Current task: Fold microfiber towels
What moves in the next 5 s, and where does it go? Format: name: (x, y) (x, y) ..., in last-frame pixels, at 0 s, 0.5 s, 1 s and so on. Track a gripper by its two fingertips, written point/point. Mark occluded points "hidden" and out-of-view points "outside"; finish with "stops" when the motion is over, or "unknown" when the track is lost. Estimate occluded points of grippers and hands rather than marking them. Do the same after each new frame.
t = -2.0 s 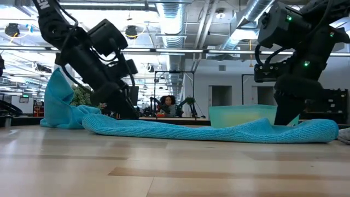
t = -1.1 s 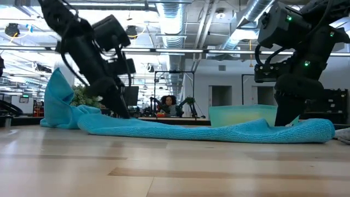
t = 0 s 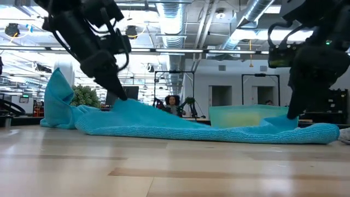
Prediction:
blue microfiber towel with white tag: (207, 126) (205, 127) (206, 130) (208, 131) (213, 132) (218, 133) (223, 134) (232, 135) (238, 136) (238, 137) (235, 138)
robot's left gripper: (126, 99)/(126, 99) (118, 97)/(118, 97) (118, 97)/(118, 97) (136, 74)/(134, 70) (130, 114)/(128, 115) (147, 85)/(145, 85) (127, 103)/(121, 104) (114, 136)/(113, 137) (144, 115)/(144, 116) (168, 83)/(168, 83) (169, 86)/(169, 86)
robot's right gripper: (289, 117)/(289, 117) (288, 119)/(288, 119) (291, 122)/(291, 122) (290, 84)/(286, 90) (332, 143)/(327, 143) (329, 93)/(323, 98) (337, 133)/(327, 134) (332, 140)/(325, 143) (259, 125)/(255, 129) (262, 91)/(260, 93) (270, 143)/(268, 142)

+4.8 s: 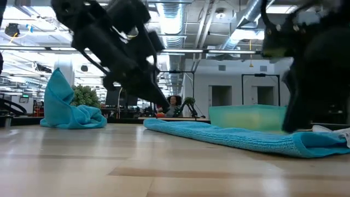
blue microfiber towel with white tag: (238, 137) (230, 139) (225, 140) (225, 140) (225, 137) (224, 133) (225, 129) (225, 124) (219, 117) (212, 111) (206, 105)
robot's left gripper: (169, 106)/(169, 106) (148, 61)/(148, 61) (160, 67)/(132, 78) (221, 129)/(196, 170) (206, 143)/(191, 173) (190, 160)/(190, 162) (199, 101)/(199, 102) (203, 100)/(203, 100) (196, 100)/(196, 100) (186, 42)/(186, 42) (159, 75)/(159, 75)
robot's right gripper: (286, 130)/(283, 128) (238, 113)/(235, 114) (327, 77)/(297, 85) outside/(342, 89) outside/(311, 117) (340, 120)/(294, 109) (325, 110)/(283, 102) (303, 147)/(272, 130) (291, 143)/(286, 139) (281, 94)/(279, 93) (230, 67)/(229, 66)

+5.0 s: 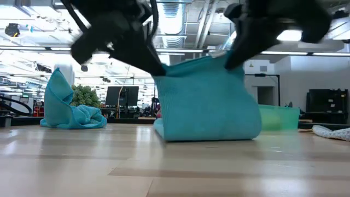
blue microfiber towel with white tag: (206, 105) (201, 110) (197, 114) (194, 115) (191, 116) (188, 116) (188, 119) (189, 122) (189, 125) (191, 128) (193, 130)
robot's left gripper: (159, 75)/(159, 75) (153, 86)/(153, 86) (154, 106)/(154, 106) (152, 108)/(152, 108) (154, 96)/(154, 96) (149, 104)/(149, 105) (159, 99)/(158, 104) (169, 69)/(169, 70) (178, 101)/(178, 103) (166, 134)/(166, 137) (168, 100)/(166, 103)
robot's right gripper: (230, 67)/(229, 66) (209, 80)/(208, 80) (203, 88)/(203, 88) (200, 94)/(199, 94) (200, 96)/(199, 96) (197, 95)/(197, 95) (203, 98)/(202, 97) (227, 84)/(222, 86) (219, 105)/(216, 104) (230, 137)/(226, 135) (240, 95)/(232, 95)

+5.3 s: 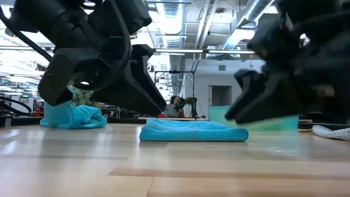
blue microfiber towel with white tag: (193, 130) (193, 130) (195, 128) (201, 117) (200, 111) (197, 115) (198, 115) (201, 116) (205, 117) (205, 117) (206, 121)
robot's left gripper: (164, 107)/(159, 114) (156, 137)/(146, 152) (151, 146)/(150, 152) (165, 96)/(165, 96) (173, 87)/(173, 88) (169, 99)/(169, 99) (174, 100)/(174, 100) (180, 101)/(180, 101) (184, 96)/(186, 99) (191, 101)/(192, 104) (185, 115)/(186, 118)
robot's right gripper: (236, 119)/(226, 115) (234, 143)/(224, 137) (235, 143)/(232, 141) (240, 93)/(238, 93) (225, 88)/(224, 89) (216, 105)/(217, 105) (216, 105)/(217, 105) (219, 108)/(220, 108) (221, 110)/(222, 110) (218, 107)/(219, 107) (215, 102)/(218, 103)

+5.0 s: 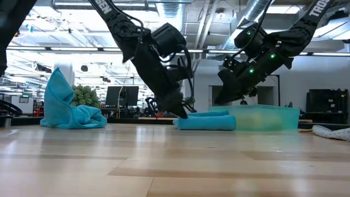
blue microfiber towel with white tag: (206, 121) (199, 123) (208, 125) (212, 129) (209, 129) (207, 129) (200, 128) (217, 115) (221, 102) (224, 123) (222, 125)
robot's left gripper: (185, 115)/(186, 118) (174, 128)/(176, 131) (173, 137)/(175, 139) (170, 125)/(171, 129) (160, 116)/(160, 122) (135, 91)/(133, 95) (129, 90)/(127, 94) (119, 92)/(117, 97) (112, 93)/(109, 97) (110, 92)/(106, 97) (110, 92)/(106, 97)
robot's right gripper: (215, 102)/(218, 103) (211, 103)/(214, 103) (213, 122)/(215, 122) (215, 89)/(216, 91) (205, 86)/(206, 91) (196, 135)/(200, 134) (199, 144)/(199, 144) (206, 100)/(207, 100) (213, 78)/(213, 78) (211, 119)/(212, 120) (215, 133)/(220, 133)

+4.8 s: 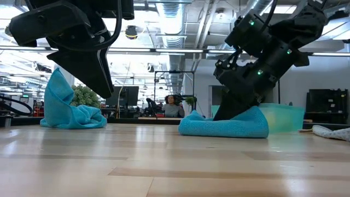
blue microfiber towel with white tag: (224, 125) (219, 125) (236, 120) (242, 81) (261, 86) (268, 105) (258, 106) (263, 113) (266, 117) stops
robot's left gripper: (110, 92)/(106, 97) (110, 92)/(106, 97) (104, 95)/(99, 99) (102, 95)/(97, 100) (103, 94)/(99, 99) (103, 94)/(98, 99) (101, 95)/(96, 100) (101, 95)/(96, 100) (101, 95)/(96, 100) (100, 96)/(95, 101) (102, 84)/(98, 88)
robot's right gripper: (213, 126)/(217, 127) (215, 142)/(218, 141) (221, 119)/(222, 120) (230, 74)/(231, 75) (256, 78)/(257, 78) (264, 102)/(265, 102) (245, 104)/(246, 104) (257, 112)/(258, 112) (258, 116)/(259, 116) (258, 117)/(266, 116) (267, 106)/(272, 105)

